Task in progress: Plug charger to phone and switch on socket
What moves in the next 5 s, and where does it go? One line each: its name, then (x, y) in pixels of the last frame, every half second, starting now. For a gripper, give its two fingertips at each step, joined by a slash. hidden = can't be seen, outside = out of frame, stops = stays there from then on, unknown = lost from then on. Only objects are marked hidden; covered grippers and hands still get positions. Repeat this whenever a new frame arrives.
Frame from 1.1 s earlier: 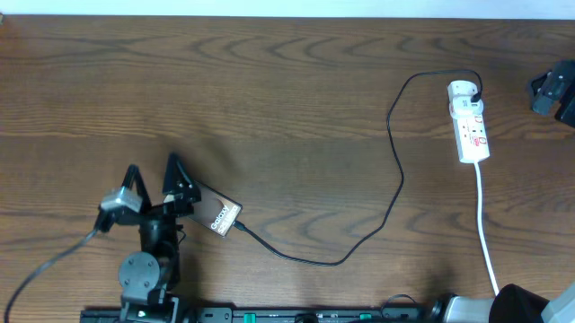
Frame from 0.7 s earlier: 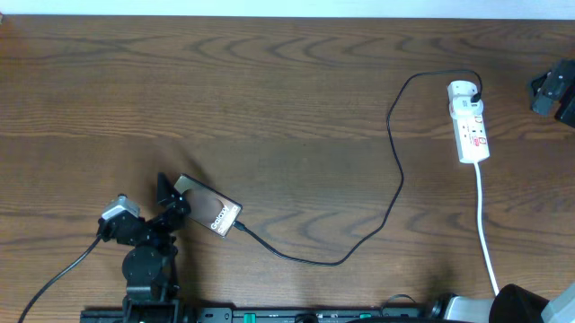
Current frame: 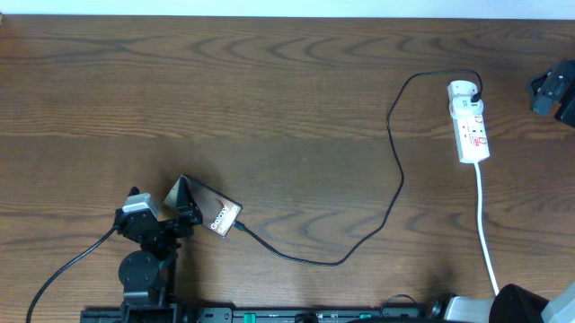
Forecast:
robot's right gripper: (532, 83)/outside (532, 83)/outside (532, 83)/outside (532, 83)/outside (532, 83)/outside (532, 83)/outside (532, 83)/outside (466, 39)/(527, 40) (386, 127)/(435, 105) (384, 187)/(429, 168) (390, 195)/(437, 180)

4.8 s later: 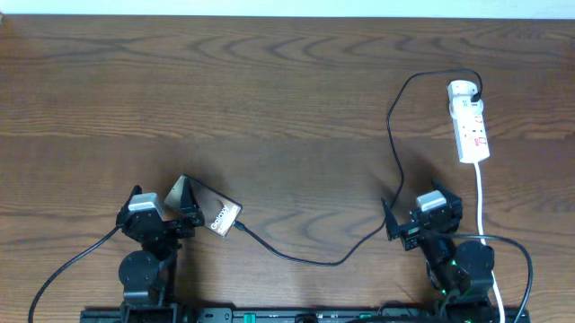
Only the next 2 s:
robot's right gripper: (384, 199)/(429, 181) (401, 189)/(450, 181) stops

